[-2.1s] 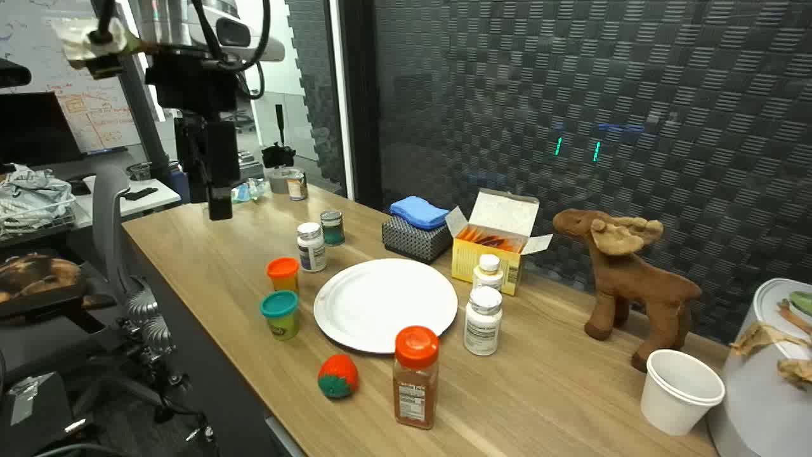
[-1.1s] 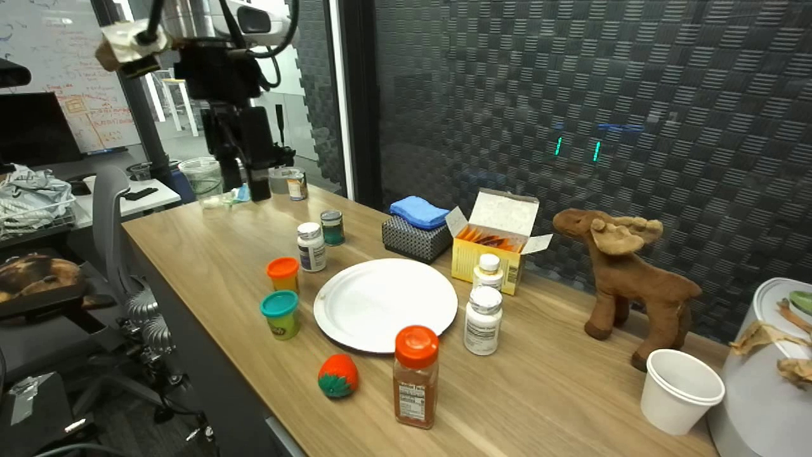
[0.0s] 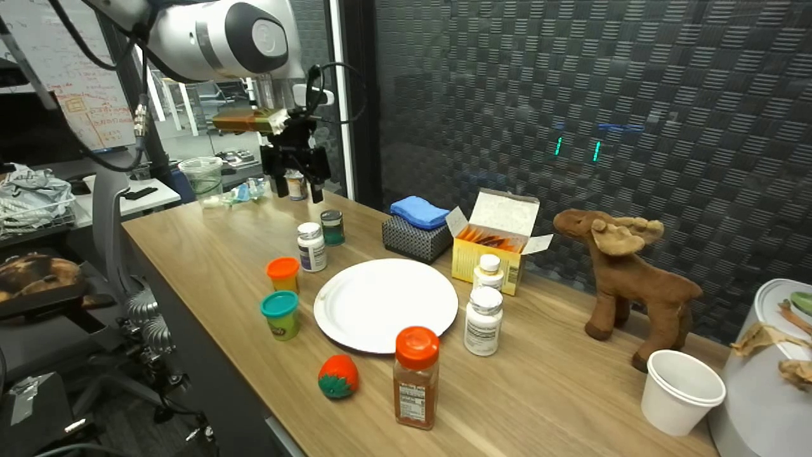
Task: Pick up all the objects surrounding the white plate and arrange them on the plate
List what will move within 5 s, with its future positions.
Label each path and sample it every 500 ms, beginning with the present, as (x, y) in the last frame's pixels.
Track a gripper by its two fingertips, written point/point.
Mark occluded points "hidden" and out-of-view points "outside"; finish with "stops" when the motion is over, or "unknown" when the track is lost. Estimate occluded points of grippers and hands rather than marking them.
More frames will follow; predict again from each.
small green can: (332, 227) (332, 227) (332, 227) (332, 227) (335, 227) (354, 223) (379, 226) (392, 244) (405, 262) (405, 267) (399, 268)
gripper: (319, 201)/(286, 197) (343, 203)/(310, 199) (345, 211)/(311, 206) (343, 223)/(309, 217) (339, 227)/(322, 224) (356, 217)/(340, 214) (397, 230)/(383, 223) (418, 259)/(407, 247) (409, 270)/(400, 257) (408, 269)/(399, 255) (399, 274)/(390, 259)

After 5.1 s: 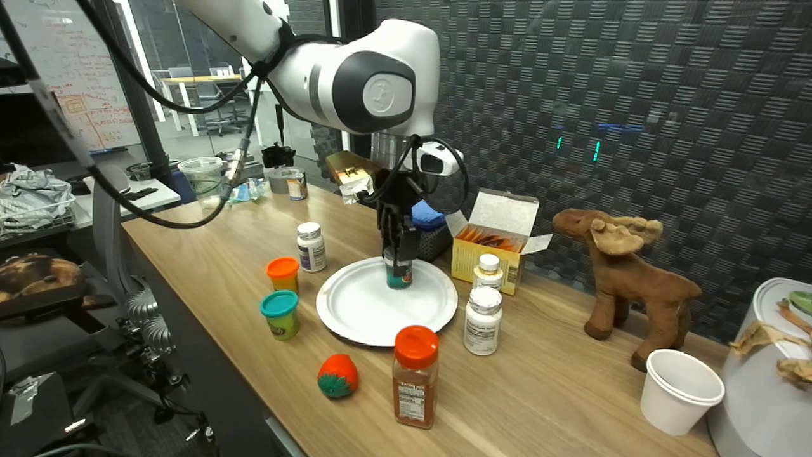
white pill bottle with purple label: (311, 248) (311, 248) (311, 248) (311, 248) (311, 248) (311, 248) (313, 238) (331, 243) (358, 260) (367, 267) (370, 263)
gripper: (400, 276)/(389, 260) (396, 230)/(378, 212) (328, 192)/(314, 176) (326, 225)/(315, 208) (322, 238)/(312, 221) (317, 244)/(311, 232) (314, 232)/(310, 222) (334, 229)/(333, 218) (363, 253)/(362, 239) (370, 263)/(370, 250) (373, 258)/(372, 245)

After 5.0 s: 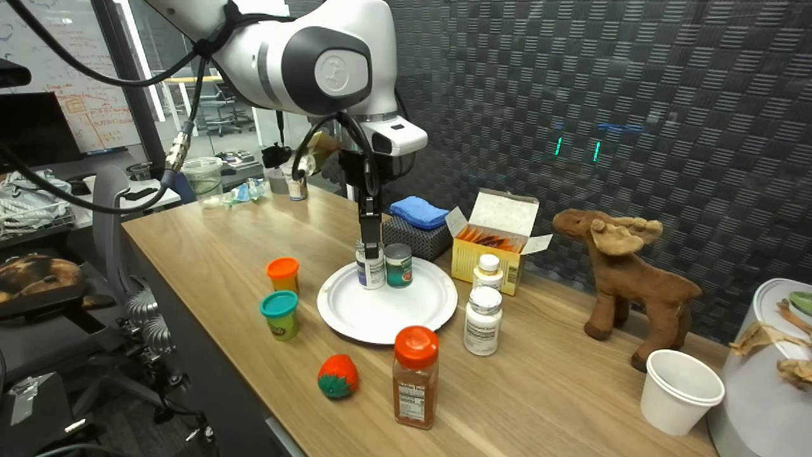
gripper: (373, 258)/(372, 245) (354, 251)/(353, 230) (295, 244)/(295, 223) (302, 274)/(296, 251) (305, 276)/(294, 256) (294, 275)/(290, 268) (302, 254)/(302, 253) (303, 245)/(295, 238) (281, 257)/(254, 246) (290, 273)/(257, 264) (289, 283)/(264, 276)

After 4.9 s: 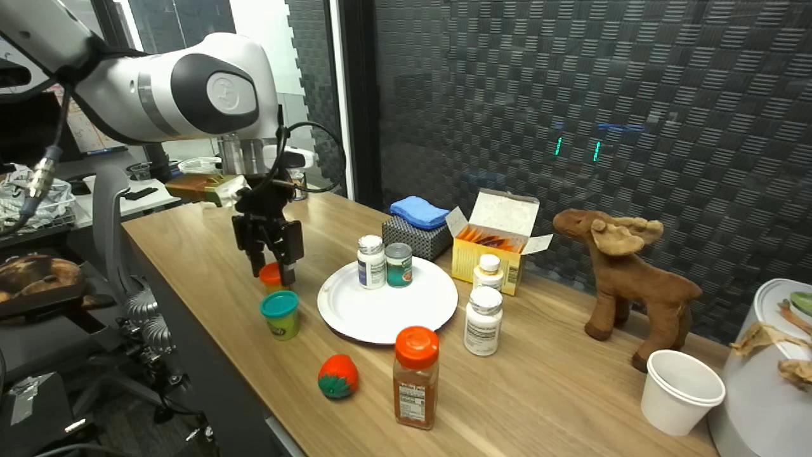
yellow dough tub with orange lid: (277, 282) (287, 271) (310, 250) (335, 266) (349, 277) stops
gripper: (289, 282)/(261, 274) (298, 273)/(280, 268) (321, 252)/(304, 245) (343, 267)/(328, 259) (358, 278)/(343, 270) (358, 276)/(337, 266) (342, 252)/(318, 239) (297, 290)/(281, 265) (284, 319)/(271, 288) (284, 321)/(275, 300) (280, 314)/(272, 296)

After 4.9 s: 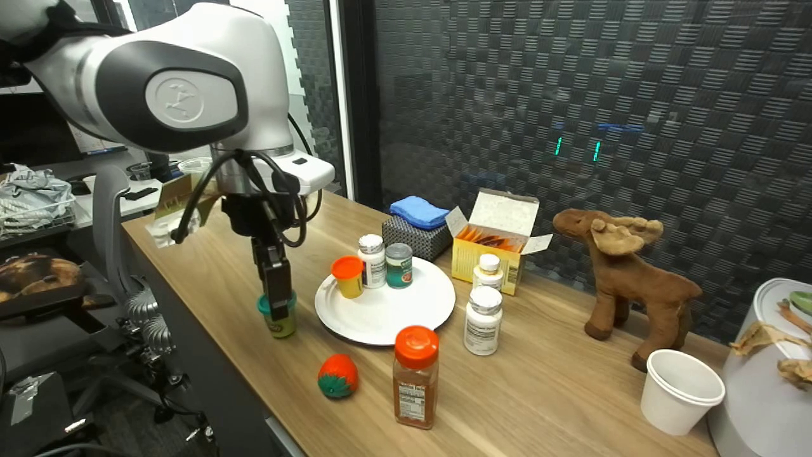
green dough tub with teal lid: (278, 312) (306, 286) (368, 277) (388, 279) (407, 280) stops
gripper: (281, 317)/(273, 298) (308, 290)/(302, 271) (368, 284)/(364, 263) (406, 288)/(403, 268) (412, 285)/(408, 267) (414, 279)/(409, 250) (416, 267)/(412, 237) (402, 224)/(391, 202) (392, 218)/(369, 207) (402, 231)/(368, 226) (406, 237)/(370, 234)

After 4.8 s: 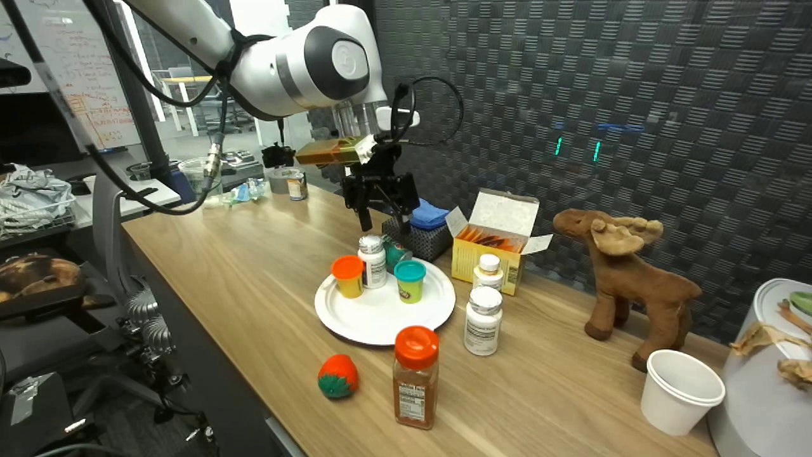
gripper: (406, 234)/(370, 231) (406, 243)/(369, 240) (408, 248)/(372, 244) (417, 257)/(381, 249) (424, 263)/(390, 251) (426, 258)/(393, 246) (399, 239)/(374, 222) (330, 272)/(330, 241) (295, 343)/(324, 294) (292, 386)/(343, 329) (291, 391)/(343, 335)

